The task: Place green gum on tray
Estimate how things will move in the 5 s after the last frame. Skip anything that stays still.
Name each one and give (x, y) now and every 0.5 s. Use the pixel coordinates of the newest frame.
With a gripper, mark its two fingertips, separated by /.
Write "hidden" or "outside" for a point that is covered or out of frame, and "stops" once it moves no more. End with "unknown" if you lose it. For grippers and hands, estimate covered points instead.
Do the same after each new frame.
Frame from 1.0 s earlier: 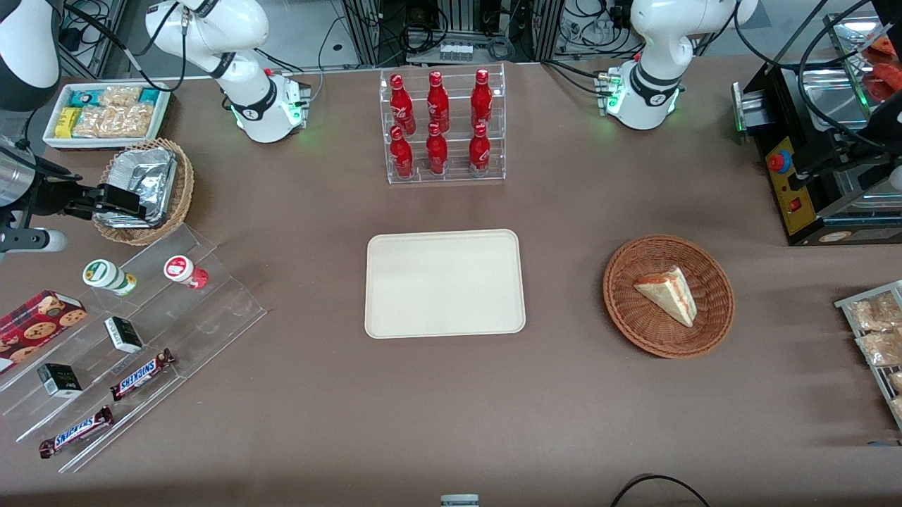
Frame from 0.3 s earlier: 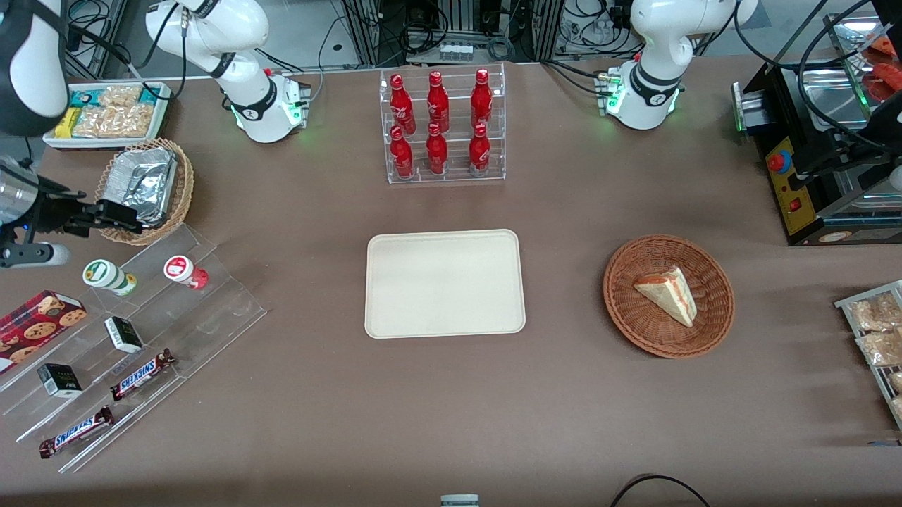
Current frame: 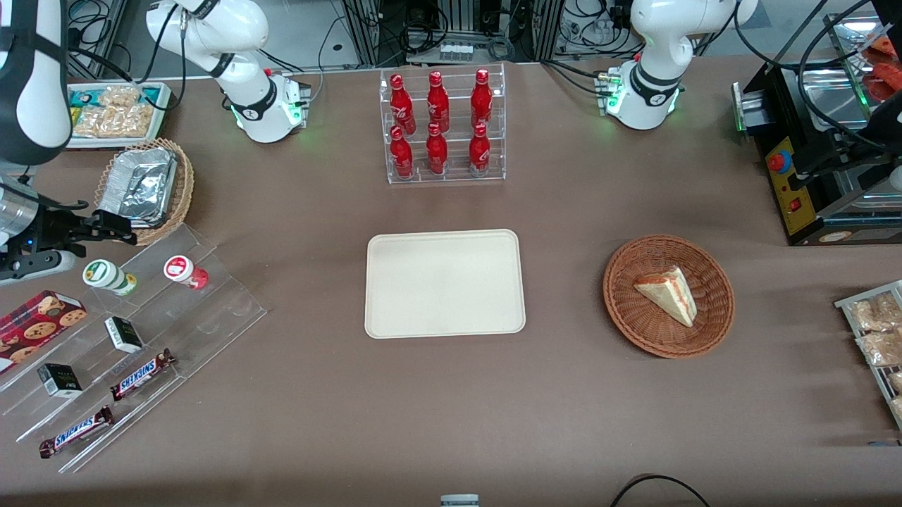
green gum bottle: (109, 277) (109, 277) (109, 277) (108, 277) (107, 277) (114, 279) (192, 283) (280, 287) hidden hidden hidden
gripper: (87, 253)/(133, 241) (75, 276)/(116, 248) (70, 287)/(108, 256) (80, 292)/(116, 262) (97, 286)/(119, 268) (98, 288)/(122, 270) (176, 289)/(201, 274) (266, 286)/(292, 277) (344, 289)/(370, 284) (405, 284)/(430, 283) (429, 277)/(452, 277)

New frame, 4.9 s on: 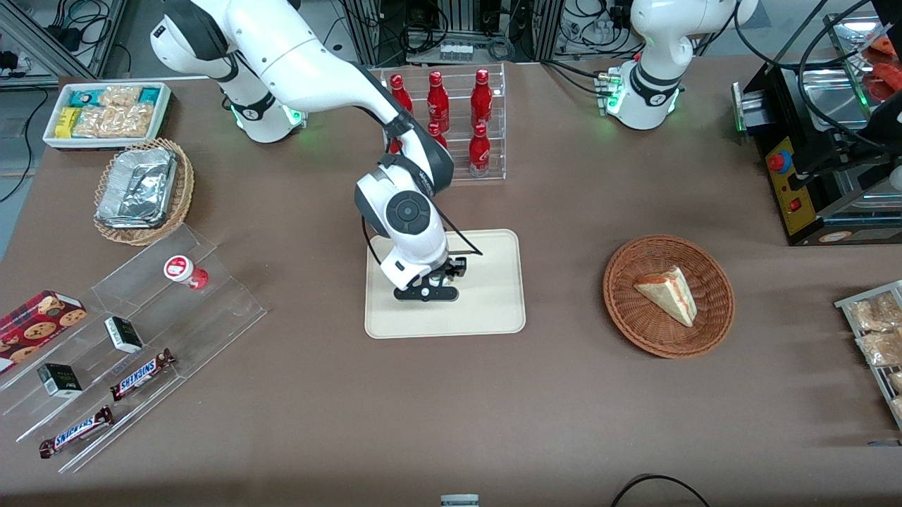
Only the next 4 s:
gripper: (427, 277)/(451, 277) (431, 279)/(454, 279) (427, 279)/(461, 278) (427, 279)/(465, 278) (385, 262)/(427, 257) (313, 276)/(355, 266) (228, 285)/(271, 273) (146, 275)/(190, 270) (90, 247)/(138, 243)

